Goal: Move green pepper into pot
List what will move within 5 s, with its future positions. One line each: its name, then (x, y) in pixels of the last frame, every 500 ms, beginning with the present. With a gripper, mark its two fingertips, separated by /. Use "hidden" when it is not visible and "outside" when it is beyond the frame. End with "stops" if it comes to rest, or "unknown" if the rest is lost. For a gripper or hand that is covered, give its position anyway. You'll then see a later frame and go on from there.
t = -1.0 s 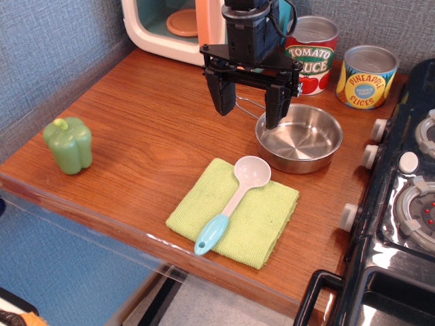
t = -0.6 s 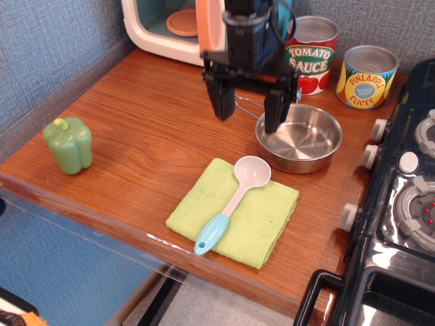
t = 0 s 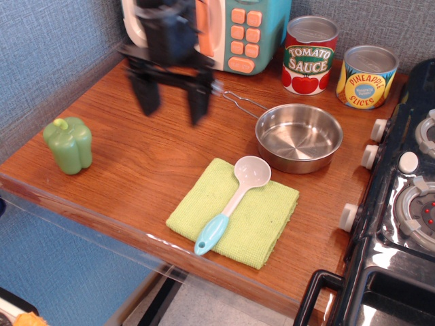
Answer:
green bell pepper: (69, 145) (69, 145) (69, 145) (70, 145) (73, 145) (122, 115) (194, 93) (242, 109) (289, 125) (283, 129) (285, 127)
black robot gripper: (150, 114)/(196, 124) (69, 113)/(114, 123) (36, 116)/(82, 124) (32, 124)/(72, 131) (52, 132)/(65, 136) (101, 101)/(112, 105) (174, 78)/(185, 81) (225, 94)/(237, 98) (277, 111)/(290, 114) (231, 93)/(266, 101) (169, 50)/(217, 61)

